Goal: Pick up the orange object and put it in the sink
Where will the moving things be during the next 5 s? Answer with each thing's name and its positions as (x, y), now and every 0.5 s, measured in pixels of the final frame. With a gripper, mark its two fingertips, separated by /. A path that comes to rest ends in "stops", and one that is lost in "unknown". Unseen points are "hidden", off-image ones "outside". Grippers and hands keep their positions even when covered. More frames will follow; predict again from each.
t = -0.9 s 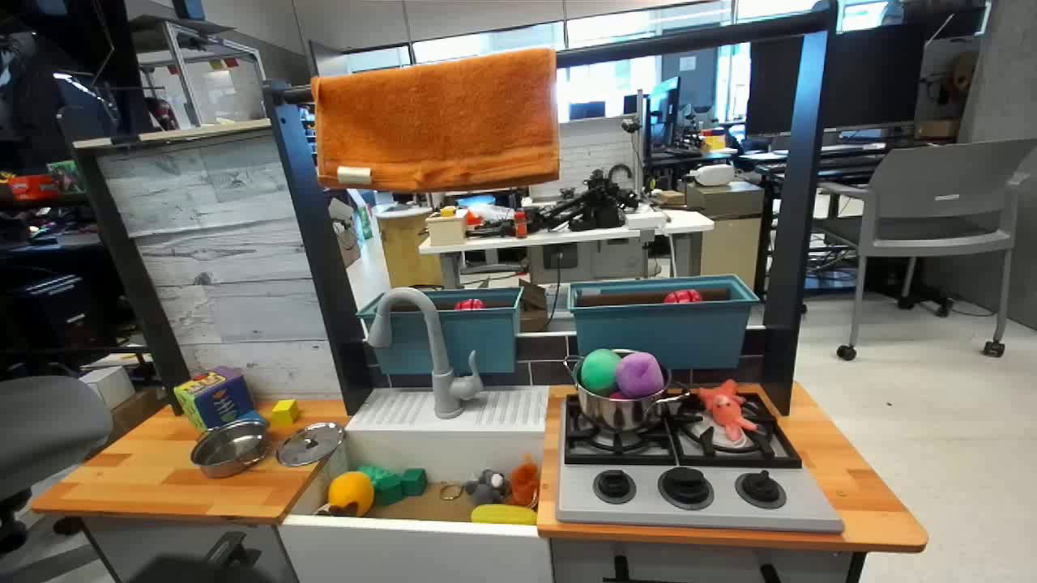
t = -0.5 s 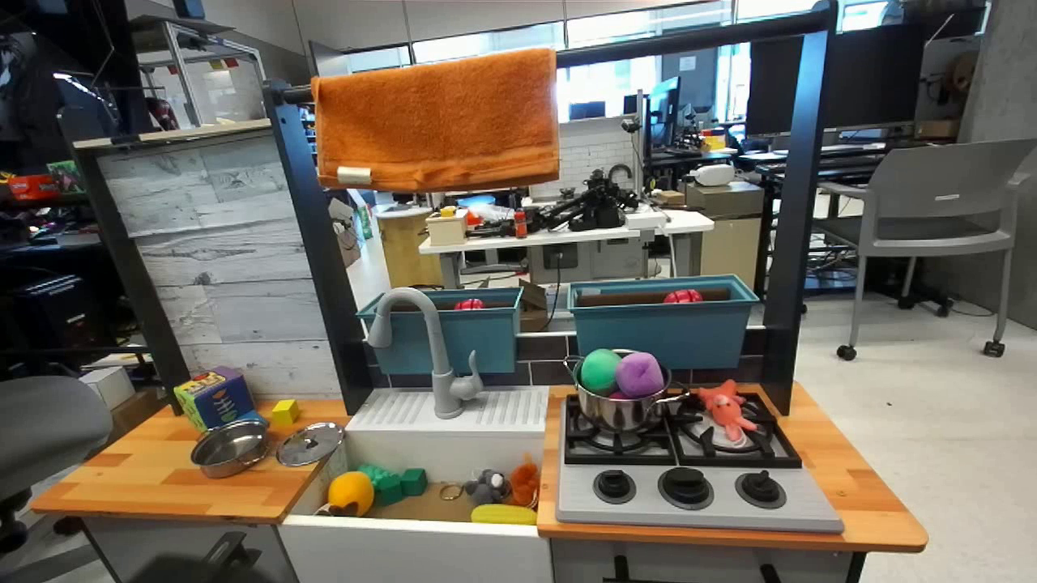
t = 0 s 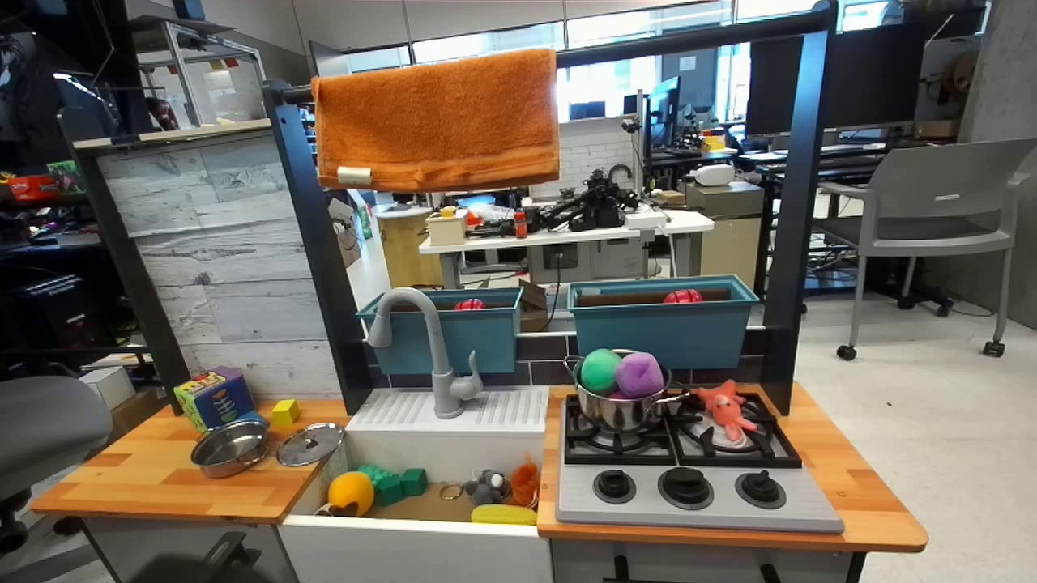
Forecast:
orange towel: (439, 121) (439, 121) (439, 121) (439, 121) (444, 122) (451, 123) (463, 132) (442, 312) (388, 353) (387, 315) (425, 307)
gripper: (191, 24)/(62, 19) (241, 66)/(136, 59) (298, 103)/(218, 101) (334, 129)/(269, 133) (355, 133)/(310, 142) (366, 144)/(355, 147) (378, 179)/(376, 179) (409, 264)/(407, 265) (367, 279)/(366, 280) (373, 210)/(371, 211) (405, 220)/(403, 220)

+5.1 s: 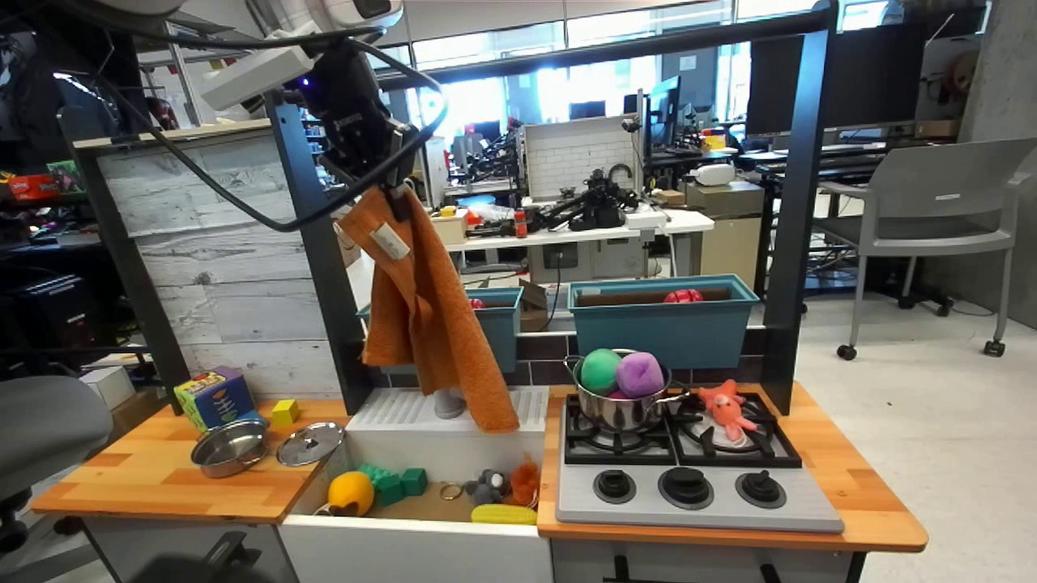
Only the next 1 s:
orange towel: (431, 309) (438, 438) (426, 480)
gripper: (406, 221)/(405, 221) (417, 221)/(403, 223) (428, 210)/(386, 217)

